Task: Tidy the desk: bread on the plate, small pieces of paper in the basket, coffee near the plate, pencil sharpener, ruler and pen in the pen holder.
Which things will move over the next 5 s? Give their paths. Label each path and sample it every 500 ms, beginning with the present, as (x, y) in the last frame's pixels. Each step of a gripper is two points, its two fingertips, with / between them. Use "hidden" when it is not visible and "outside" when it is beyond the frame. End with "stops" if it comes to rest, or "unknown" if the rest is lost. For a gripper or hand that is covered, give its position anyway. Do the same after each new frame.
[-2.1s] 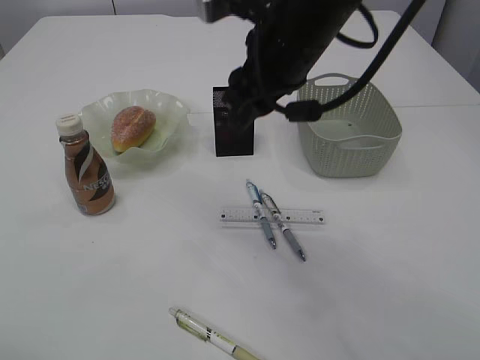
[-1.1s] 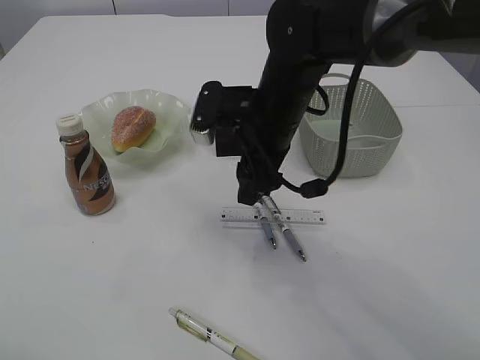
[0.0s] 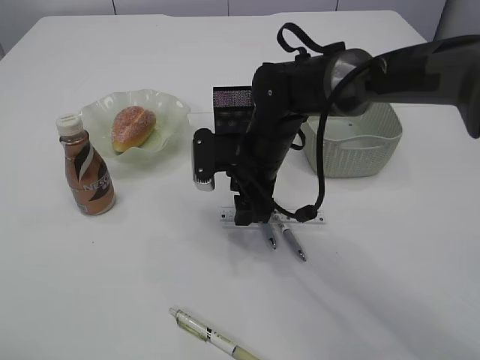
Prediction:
clear plastic ruler: (272, 216) (272, 216) (272, 216) (272, 216) (272, 216) (272, 216) (272, 216) (273, 216) (272, 212) (261, 190) (257, 156)
robot's right gripper: (241, 221)/(236, 191) (239, 222)/(235, 193) (240, 223)/(235, 193) (242, 227)/(238, 198) (243, 231)/(239, 202) (243, 231)/(240, 205) (243, 228)/(241, 212) (242, 228)/(241, 212) (239, 218)/(241, 203) (227, 182)/(236, 170) (221, 160)/(238, 155)

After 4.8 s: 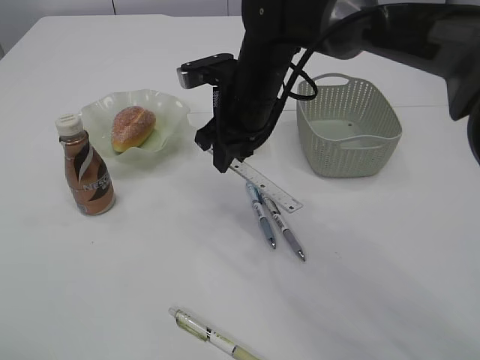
clear plastic ruler: (255, 178) (260, 131) (265, 83) (257, 57) (250, 47) (238, 37) (232, 47) (233, 54) (232, 54) (233, 57) (234, 60)
robot's right gripper: (220, 166)/(234, 158) (239, 142)/(257, 138) (241, 58)/(261, 54) (232, 14)/(251, 8) (224, 5)/outside outside (214, 13)/(229, 8) (218, 13)/(233, 8) (218, 24)/(233, 20) (220, 30)/(235, 25) (221, 34)/(236, 30)

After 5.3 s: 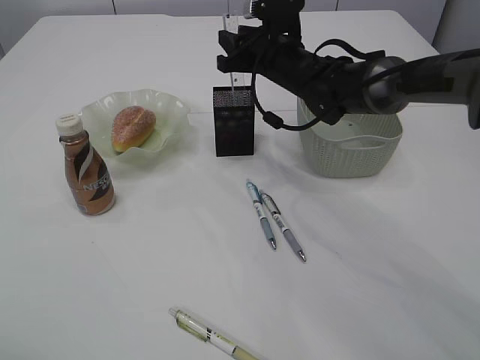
clear plastic ruler: (235, 61) (231, 92) (229, 110) (229, 110) (229, 110) hidden hidden hidden (229, 110) stops
robot's right gripper: (222, 37)/(238, 32) (218, 40)/(242, 35) (246, 18)/(273, 18) outside (283, 116)/(310, 106) (212, 153)/(236, 145) (241, 267)/(262, 243) (171, 322)/(192, 288) (171, 343)/(190, 311) (183, 343)/(202, 314) (189, 346)/(207, 318)

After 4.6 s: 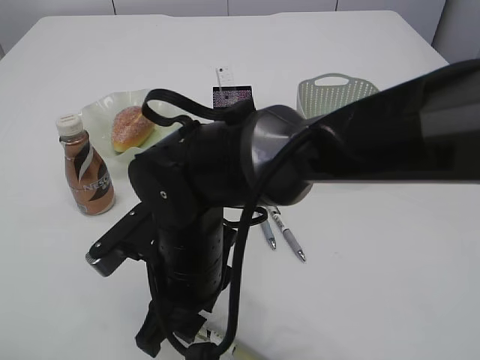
pale yellow pen: (220, 340) (220, 340) (216, 334) (208, 318) (199, 303) (182, 219) (199, 134) (216, 50) (225, 15) (231, 18) (235, 44)
robot's right gripper: (184, 340)/(203, 311) (191, 350)/(209, 322) (192, 356)/(209, 328) (199, 343)/(204, 335) (193, 321)/(198, 316) (143, 217)/(150, 213) (194, 118)/(200, 116) (206, 30)/(212, 28) outside outside (225, 28)/(230, 27)

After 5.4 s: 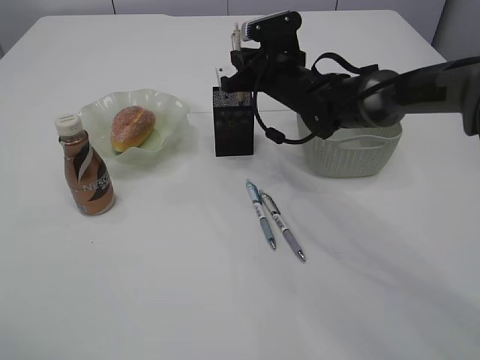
pale yellow pen: (239, 66) (239, 77) (241, 107) stops
robot's right gripper: (235, 57)/(239, 55) (235, 63)/(242, 61) (229, 65)/(250, 59) (261, 44)/(286, 42) (280, 106)/(308, 107) (279, 160)/(306, 159) (273, 203)/(298, 197) (273, 207)/(298, 201) (266, 207)/(289, 198) (268, 215)/(292, 206) (272, 215)/(295, 206)

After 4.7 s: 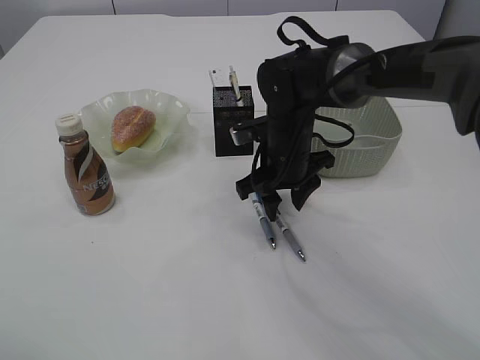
grey pen: (282, 225) (282, 225) (282, 224) (278, 214) (274, 204) (260, 161) (252, 107) (252, 57) (249, 43) (238, 52) (233, 66)
robot's right gripper: (270, 215)/(294, 206) (277, 226)/(300, 216) (277, 229)/(300, 219) (284, 227)/(292, 224) (278, 216)/(283, 214) (256, 171)/(261, 169) (249, 113)/(254, 111) (240, 55)/(246, 53) (243, 41)/(248, 40) (236, 58)/(240, 58) (231, 73)/(235, 73)

